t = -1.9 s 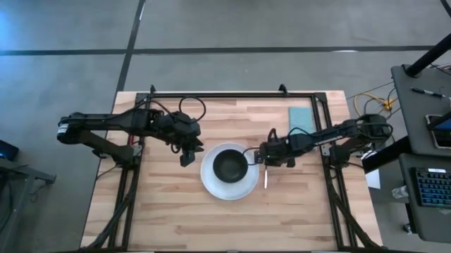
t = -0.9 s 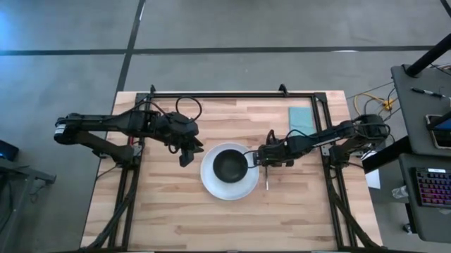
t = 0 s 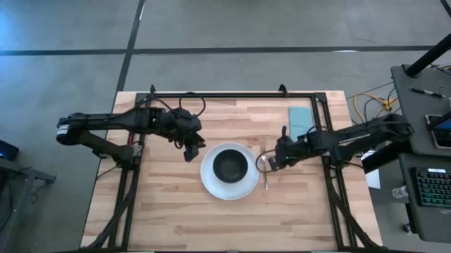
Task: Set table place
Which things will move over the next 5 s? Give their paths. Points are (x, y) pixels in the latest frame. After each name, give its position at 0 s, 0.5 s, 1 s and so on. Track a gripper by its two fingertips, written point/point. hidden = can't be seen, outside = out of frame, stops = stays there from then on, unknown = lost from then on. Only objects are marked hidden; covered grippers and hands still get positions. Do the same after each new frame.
robot's left gripper: (205, 140)/(206, 144) (205, 141)/(206, 145) (205, 141)/(206, 145) (205, 141)/(206, 145) (205, 141)/(206, 145) (190, 143)/(191, 147) (190, 131)/(189, 137) (187, 126)/(186, 130) (182, 131)/(182, 134) stops
robot's right gripper: (276, 164)/(280, 163) (268, 181)/(268, 181) (266, 183)/(266, 183) (268, 185)/(268, 185) (269, 180)/(269, 180) (266, 161)/(267, 160) (274, 155)/(278, 153) (276, 153)/(281, 151) (275, 149)/(281, 147) stops

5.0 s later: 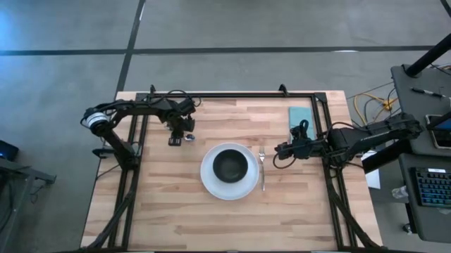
silver spoon: (180, 133) (181, 131) (197, 145) (212, 158) (219, 163) (221, 164) stops
robot's left gripper: (184, 132)/(183, 136) (185, 132)/(185, 132) (200, 138)/(200, 138) (214, 156)/(214, 156) (224, 165)/(224, 165) (223, 164)/(223, 164) (226, 164)/(225, 166) (227, 156)/(227, 158) (228, 157)/(228, 159) (228, 156)/(228, 158) (194, 136)/(193, 138)
robot's right gripper: (275, 148)/(281, 147) (276, 149)/(282, 148) (276, 150)/(282, 149) (276, 154)/(281, 152) (276, 155)/(281, 153) (276, 154)/(281, 152) (276, 154)/(281, 152) (276, 154)/(281, 152) (275, 155)/(278, 150) (290, 152)/(287, 144) (314, 141)/(310, 133)

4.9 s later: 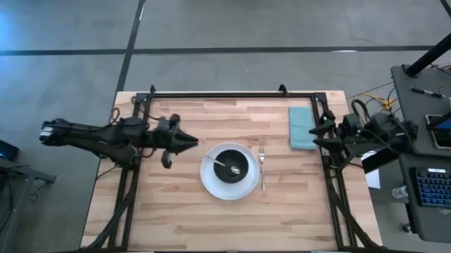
robot's left gripper: (197, 139)/(197, 141) (179, 137)/(179, 139) (175, 143)/(175, 145) (180, 150)/(180, 151) stops
robot's right gripper: (311, 141)/(308, 133) (314, 143)/(309, 135) (304, 149)/(300, 142) (292, 156)/(290, 149) (294, 163)/(291, 156) (293, 166)/(290, 158) (290, 159)/(288, 151) stops

